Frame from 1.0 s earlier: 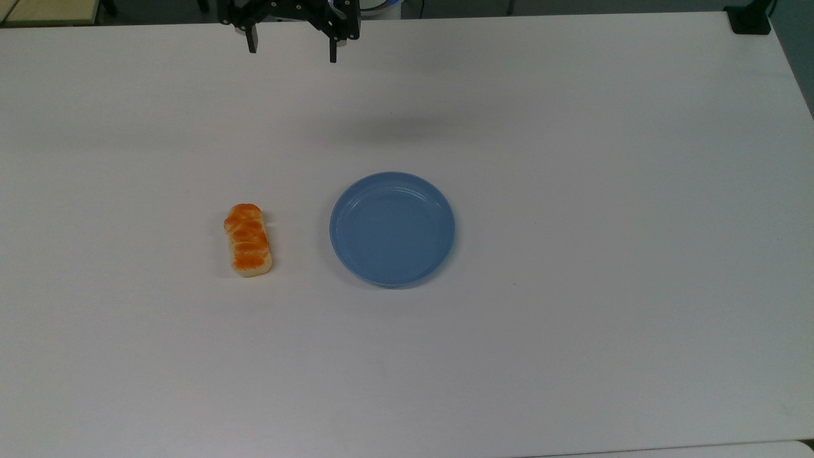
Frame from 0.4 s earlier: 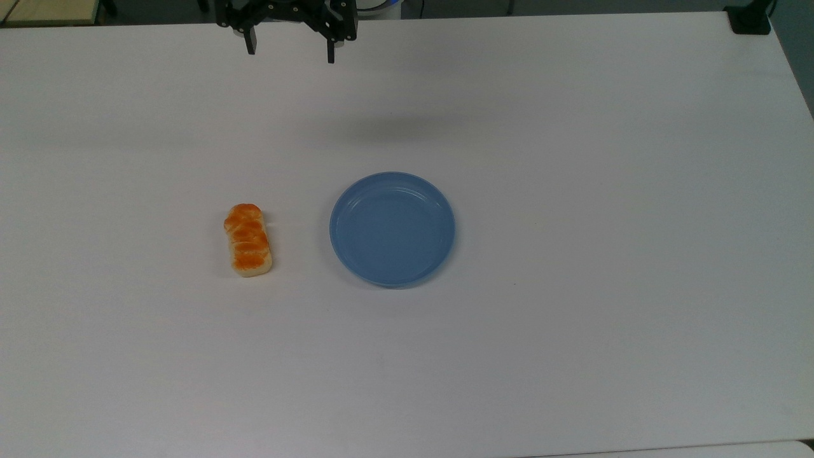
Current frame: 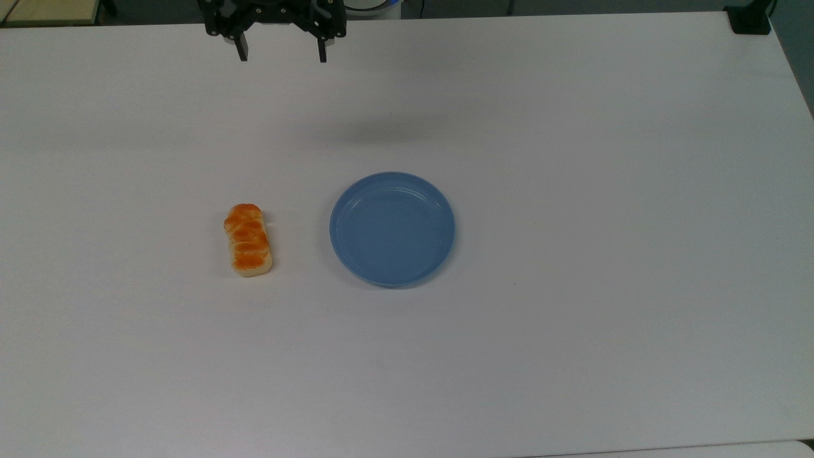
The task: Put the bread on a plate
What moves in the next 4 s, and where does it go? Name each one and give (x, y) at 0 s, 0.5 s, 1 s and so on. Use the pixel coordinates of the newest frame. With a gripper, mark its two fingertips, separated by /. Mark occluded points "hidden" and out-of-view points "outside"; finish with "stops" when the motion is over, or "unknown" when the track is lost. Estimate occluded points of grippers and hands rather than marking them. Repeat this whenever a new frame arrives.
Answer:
toy bread loaf: (249, 239) (249, 239) (249, 239) (249, 239) (258, 237) (320, 227) (395, 220) (404, 230) (403, 230)
gripper: (248, 55)/(320, 56) (212, 131)/(279, 131) (213, 202)/(273, 202) (219, 236)/(275, 235) (234, 248)/(268, 247) (289, 239)/(321, 236) (379, 227)/(410, 225) (384, 237)/(425, 236) (360, 209)/(419, 209)

